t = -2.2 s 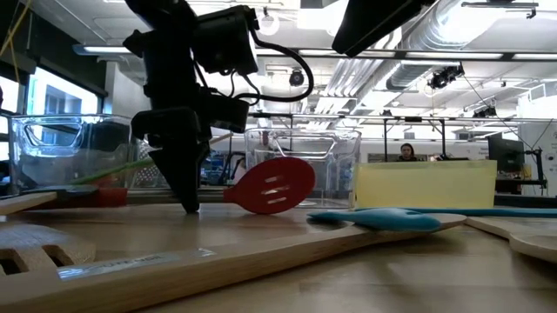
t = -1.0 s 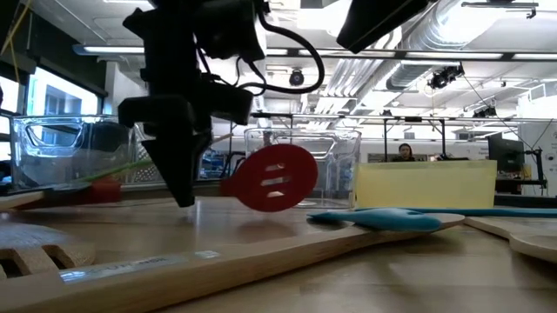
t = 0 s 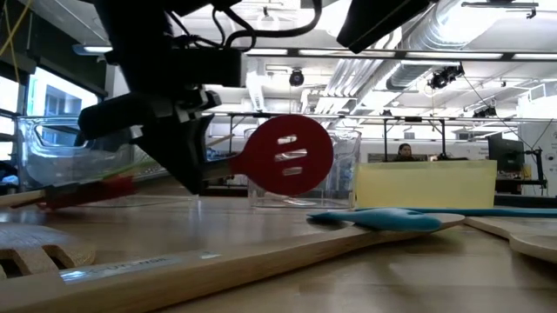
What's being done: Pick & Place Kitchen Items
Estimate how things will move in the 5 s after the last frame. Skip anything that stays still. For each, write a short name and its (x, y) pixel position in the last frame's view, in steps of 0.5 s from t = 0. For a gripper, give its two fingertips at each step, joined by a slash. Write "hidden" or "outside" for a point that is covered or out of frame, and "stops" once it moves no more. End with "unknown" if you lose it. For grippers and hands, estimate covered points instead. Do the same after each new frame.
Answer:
red slotted spoon: (199, 171) (210, 163) (224, 154) (235, 134) (235, 80) (235, 25) hidden hidden hidden hidden hidden
wooden-handled dark spatula: (37, 195) (42, 210) stops
clear plastic bin: (105, 161) (116, 162) (124, 163) stops
robot's left gripper: (204, 184)/(201, 188) (212, 178)/(210, 181) (225, 168)/(223, 172) (242, 152)/(240, 155) (266, 105)/(265, 106) (313, 1)/(313, 0) outside outside outside outside outside
robot's right gripper: (344, 43)/(354, 48) (345, 42)/(355, 48) (345, 42)/(355, 48) (345, 42)/(354, 47) outside outside outside outside outside outside outside

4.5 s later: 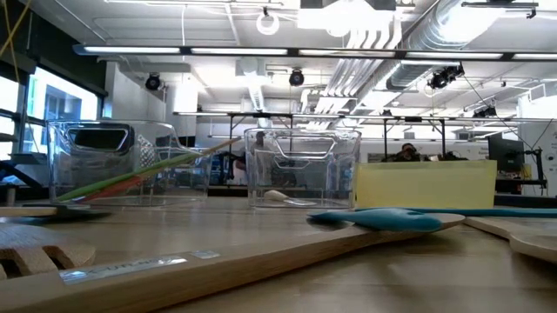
red slotted spoon: hidden hidden hidden hidden hidden hidden (515, 3) (485, 21) (448, 44) (410, 67) (410, 78)
robot's left gripper: outside outside outside outside outside outside outside (200, 14)/outside outside outside outside
robot's right gripper: outside outside outside outside outside outside outside (420, 41)/(422, 42) (423, 50)/(425, 50) (437, 74)/(436, 72) (459, 89)/(457, 86)

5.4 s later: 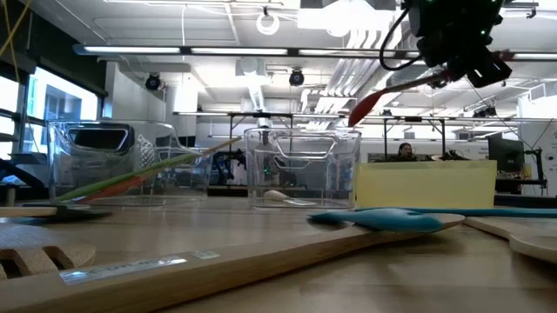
red slotted spoon: (418, 85) (410, 88) (402, 91) (401, 94) (410, 96) (443, 94) (457, 112) (457, 117) (454, 117) stops
robot's right gripper: (450, 75)/(448, 72) (441, 64)/(437, 61) (431, 83)/(428, 81) (444, 98)/(441, 98) (449, 100)/(446, 100) (497, 94)/(495, 95) outside/(553, 114) outside (512, 91)/(509, 93) (508, 117)/(505, 117) (499, 117)/(495, 116)

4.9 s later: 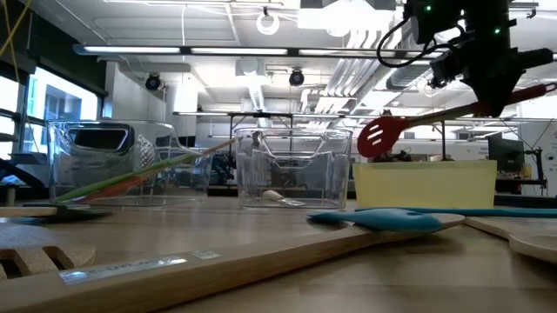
red slotted spoon: (450, 116) (464, 135) (466, 142) (451, 138) (433, 135) (427, 152) (417, 160) (412, 169) stops
clear plastic bin: (292, 168) (292, 168) (292, 168) (292, 168) (290, 168) (290, 168) (281, 168) (276, 168) stops
yellow plastic bin: (425, 185) (425, 185) (425, 185) (424, 185) (424, 185) (424, 185) (414, 185) (408, 185) stops
robot's left gripper: outside (186, 3)/outside (196, 46)/(196, 43) (204, 46)/(204, 43) (208, 44)/(208, 39) (211, 42)/(211, 36) (211, 42)/(211, 35) (211, 42)/(211, 35) (211, 42)/(211, 35) (210, 42)/(210, 36) (203, 46)/(201, 35)
robot's right gripper: (496, 115)/(492, 115) (524, 128)/(518, 128) (514, 130)/(508, 129) (500, 131)/(494, 130) (475, 136)/(470, 135) (469, 151)/(464, 149) (458, 162)/(453, 161) (456, 166)/(447, 164) (455, 164)/(446, 161) (446, 142)/(437, 137) (400, 70)/(400, 60)

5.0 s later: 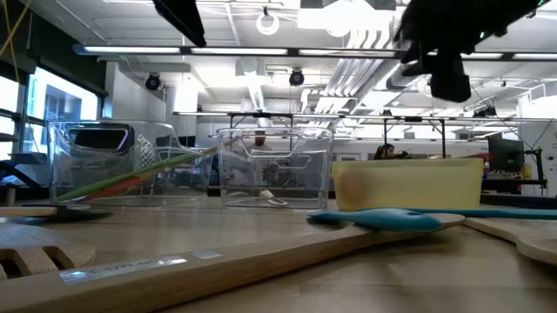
robot's left gripper: (203, 46)/(201, 35) (116, 34)/outside outside outside outside outside outside outside outside outside outside
robot's right gripper: (400, 70)/(400, 60) (378, 56)/(376, 57) (359, 44)/(359, 48) (356, 40)/(357, 44) (359, 49)/(358, 53) (367, 87)/(364, 87) (403, 65)/(395, 66) (407, 67)/(397, 68) (409, 71)/(400, 71) (421, 90)/(409, 89) (422, 89)/(410, 89)

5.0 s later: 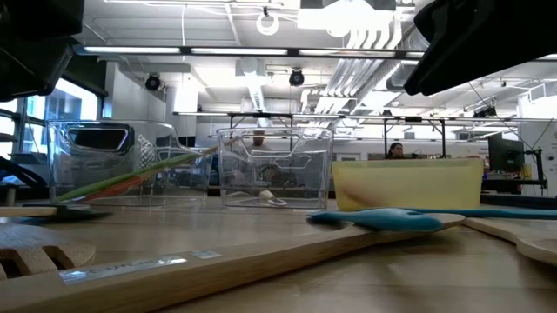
wooden-handled dark spatula: (45, 212) (87, 213) (87, 150) (150, 27) hidden (176, 7) (178, 1) (180, 4) (177, 9) (174, 15) (178, 18)
robot's left gripper: outside outside outside outside outside (201, 26)/(206, 25) (216, 5)/(219, 5) (179, 18)/(182, 18) (110, 59)/(111, 59) (135, 40)/(131, 41) (151, 27)/(146, 30)
robot's right gripper: (422, 89)/(410, 89) (430, 91)/(416, 92) (440, 92)/(424, 93) (513, 75)/(483, 79) (381, 41)/(375, 44) (418, 19)/(405, 26) (453, 46)/(440, 47) (426, 45)/(424, 46) (360, 60)/(362, 60) (324, 29)/(325, 40) outside/(266, 3)

